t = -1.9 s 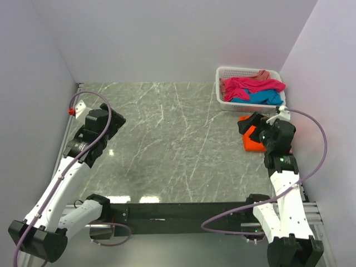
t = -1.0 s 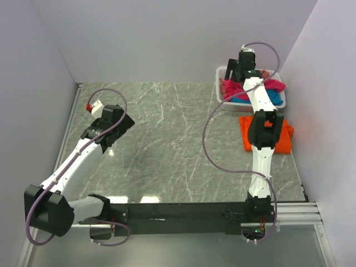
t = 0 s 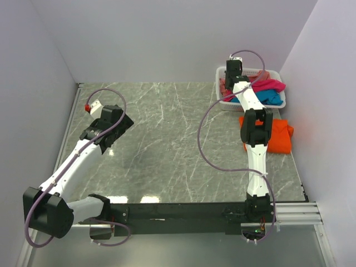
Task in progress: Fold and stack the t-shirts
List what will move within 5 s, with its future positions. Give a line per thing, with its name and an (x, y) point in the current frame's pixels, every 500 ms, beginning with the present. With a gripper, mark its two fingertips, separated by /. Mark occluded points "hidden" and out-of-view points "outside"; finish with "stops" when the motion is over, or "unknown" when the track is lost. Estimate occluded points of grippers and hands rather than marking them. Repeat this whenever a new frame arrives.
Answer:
crimson t-shirt: (250, 87) (252, 86) (218, 77) (191, 113) (174, 143) (174, 143) (174, 143) (172, 139) (166, 133) (161, 97) (154, 90)
robot's left gripper: (113, 134)/(128, 121) (112, 133)/(127, 119) (112, 131)/(126, 117) (108, 135)/(122, 121) (115, 147)/(129, 133) (123, 163)/(137, 152) (133, 158)/(133, 158) (130, 138)/(130, 138) (95, 100)/(95, 100) (93, 41)/(93, 41) (64, 57)/(64, 57)
robot's right gripper: (232, 87)/(232, 87) (242, 65)/(242, 65) (223, 33)/(223, 33) (195, 37)/(195, 37) (210, 129)/(227, 131) (205, 141)/(220, 142) (204, 148)/(213, 149) (206, 142)/(206, 142) (235, 108)/(235, 108) (220, 53)/(220, 53) (229, 55)/(229, 55)

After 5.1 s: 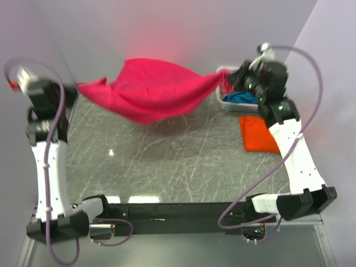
crimson t-shirt: (153, 91) (163, 142) (163, 142) (163, 142) (160, 138) (164, 149) (164, 149) (165, 142) (171, 134) stops
robot's left gripper: (75, 86)/(75, 86) (87, 158)/(95, 138) (108, 130)/(119, 115) (127, 129)/(139, 118) (135, 148)/(148, 136) (138, 159)/(154, 149) (124, 158)/(138, 146) (122, 155)/(135, 143) (118, 146)/(131, 133) (107, 172)/(115, 160) (116, 161)/(116, 161)
robot's right gripper: (226, 76)/(226, 76) (218, 132)/(232, 136) (198, 142)/(212, 143) (198, 155)/(213, 157) (182, 123)/(196, 122) (187, 106)/(202, 104) (172, 171)/(187, 168) (182, 152)/(197, 153) (207, 122)/(224, 123) (220, 142)/(236, 148) (211, 157)/(224, 162)

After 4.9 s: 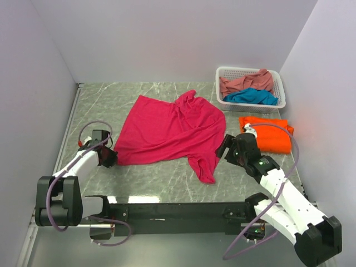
crimson t-shirt: (173, 133) (173, 133) (172, 126) (171, 119) (164, 113) (161, 129) (158, 144) (161, 152) (164, 149) (165, 149) (166, 144)
robot's left gripper: (116, 161)/(116, 161) (116, 161)/(116, 161) (115, 161)/(115, 161) (111, 146)/(111, 146) (74, 76)/(74, 76) (10, 56)/(10, 56) (93, 74)/(93, 74) (98, 104)/(112, 93) (104, 118)/(117, 106) (108, 129)/(121, 118) (107, 127)/(120, 116)
robot's right gripper: (215, 152)/(229, 157) (205, 177)/(217, 180) (206, 181)/(212, 182) (220, 163)/(220, 163) (255, 94)/(255, 94) (342, 82)/(342, 82) (246, 73)/(246, 73) (197, 107)/(212, 106) (200, 131)/(216, 134) (203, 135)/(217, 138) (206, 128)/(220, 132)

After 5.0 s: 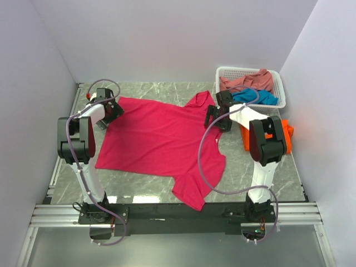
crimson t-shirt: (166, 144) (167, 142) (167, 142) (167, 142) (167, 142) (167, 142) (166, 143) (166, 139) (166, 136) stops
robot's left gripper: (107, 126)/(120, 116) (107, 124)/(120, 113) (100, 172)/(109, 155) (100, 170)/(103, 163) (102, 163)/(102, 163) (101, 164)/(101, 164) (96, 165)/(96, 165) (97, 151)/(97, 151) (102, 139)/(102, 139) (105, 138)/(107, 131) (100, 136)/(108, 119)
robot's right gripper: (206, 127)/(220, 131) (209, 122)/(223, 124) (199, 136)/(215, 136) (197, 151)/(213, 150) (183, 197)/(193, 188) (194, 199)/(196, 197) (198, 202)/(198, 202) (203, 173)/(203, 173) (205, 150)/(205, 150) (203, 132)/(207, 130) (197, 139)/(213, 136)

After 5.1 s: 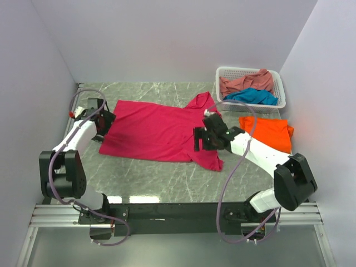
crimson t-shirt: (166, 133) (166, 135) (164, 142) (163, 150) stops
robot's left gripper: (104, 138)/(112, 121) (110, 147)/(121, 133) (102, 168)/(112, 152) (96, 145)/(106, 128) (103, 127)/(111, 117) (105, 129)/(110, 122) (103, 121)/(108, 115) (105, 123)/(109, 118) (105, 125)/(105, 125) (104, 120)/(104, 120) (105, 124)/(105, 124)
robot's right gripper: (195, 149)/(211, 147) (199, 165)/(215, 167) (203, 174)/(218, 177) (199, 140)/(216, 143) (196, 104)/(213, 108) (197, 106)/(214, 108) (197, 107)/(214, 109) (198, 108)/(215, 110) (195, 103)/(212, 104) (192, 102)/(206, 103) (191, 103)/(202, 104)

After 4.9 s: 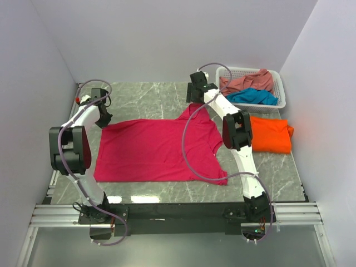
crimson t-shirt: (163, 150) (163, 150) (163, 150) (162, 153) (162, 157) (162, 159) (162, 160) (162, 160) (162, 161) (160, 162) (160, 164)
robot's left gripper: (105, 125)/(105, 125) (105, 124)/(105, 124) (104, 122)/(104, 122) (103, 131)/(103, 131) (97, 135)/(97, 135) (94, 160)/(95, 157) (92, 162)/(97, 142) (110, 162)/(120, 146) stops
robot's right gripper: (191, 102)/(202, 103) (199, 106)/(199, 106) (203, 103)/(203, 103) (212, 119)/(212, 119) (216, 135)/(216, 135) (216, 157)/(216, 157) (206, 161)/(219, 163) (187, 140)/(201, 141) (197, 168)/(210, 167) (200, 159)/(214, 160) (194, 164)/(207, 164)

